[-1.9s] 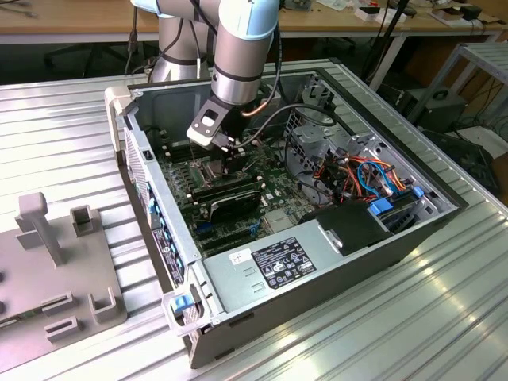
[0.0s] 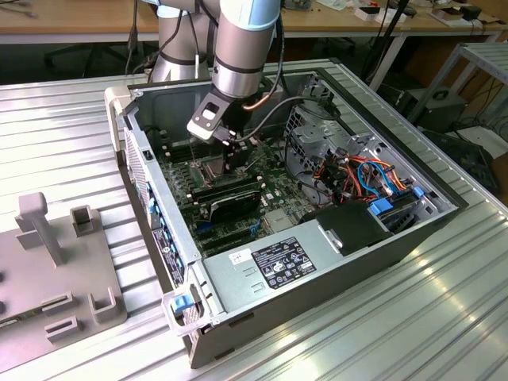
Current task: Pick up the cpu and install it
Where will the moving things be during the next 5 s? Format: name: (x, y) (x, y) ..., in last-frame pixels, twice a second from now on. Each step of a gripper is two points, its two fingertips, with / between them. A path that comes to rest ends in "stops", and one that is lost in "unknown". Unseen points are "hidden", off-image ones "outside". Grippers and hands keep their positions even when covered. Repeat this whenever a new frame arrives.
gripper: (227, 173)/(216, 155) (227, 170)/(216, 152) (227, 170)/(216, 152) (227, 170)/(216, 152) (228, 168)/(216, 150) (228, 165)/(217, 147) (229, 166)/(218, 148) (229, 166)/(218, 148) (229, 166)/(218, 148) (227, 164)/(220, 153) (223, 159)/(223, 158)

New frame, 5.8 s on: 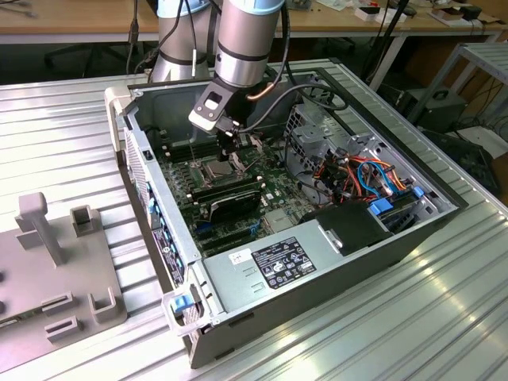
gripper: (223, 159)/(223, 158) (224, 158)/(223, 158) (224, 156)/(224, 156) (224, 155)/(224, 155) (225, 154)/(225, 154) (225, 154)/(225, 154) (225, 154)/(225, 154) (229, 153)/(229, 153) (230, 149)/(229, 149) (231, 149)/(231, 149) (238, 148)/(238, 147)

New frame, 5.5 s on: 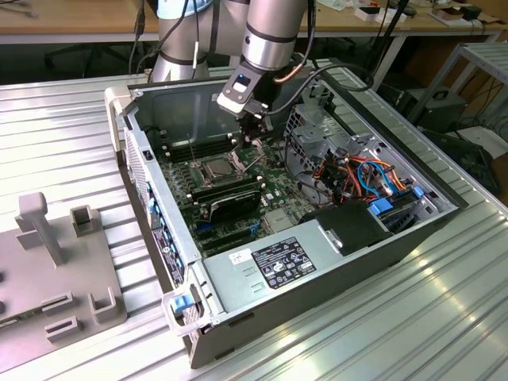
gripper: (245, 146)/(245, 146) (246, 144)/(246, 144) (251, 143)/(251, 143) (259, 142)/(259, 142) (266, 140)/(266, 140) (269, 139)/(269, 139) (271, 140)/(271, 140) (270, 143)/(270, 143) stops

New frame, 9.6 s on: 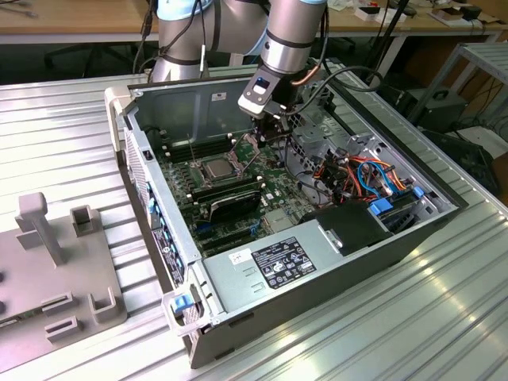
metal CPU socket retention frame: (245, 152) (243, 152) (242, 152) (241, 151) (240, 151) (240, 151) (239, 151) (238, 151) (237, 151) (231, 156) (224, 162)
gripper: (260, 145)/(260, 145) (258, 146)/(257, 146) (256, 146)/(256, 146) (253, 147)/(253, 146) (251, 147)/(251, 147) (251, 147)/(250, 147) (250, 147)/(249, 147) (247, 148)/(247, 147) (246, 148)/(246, 148) stops

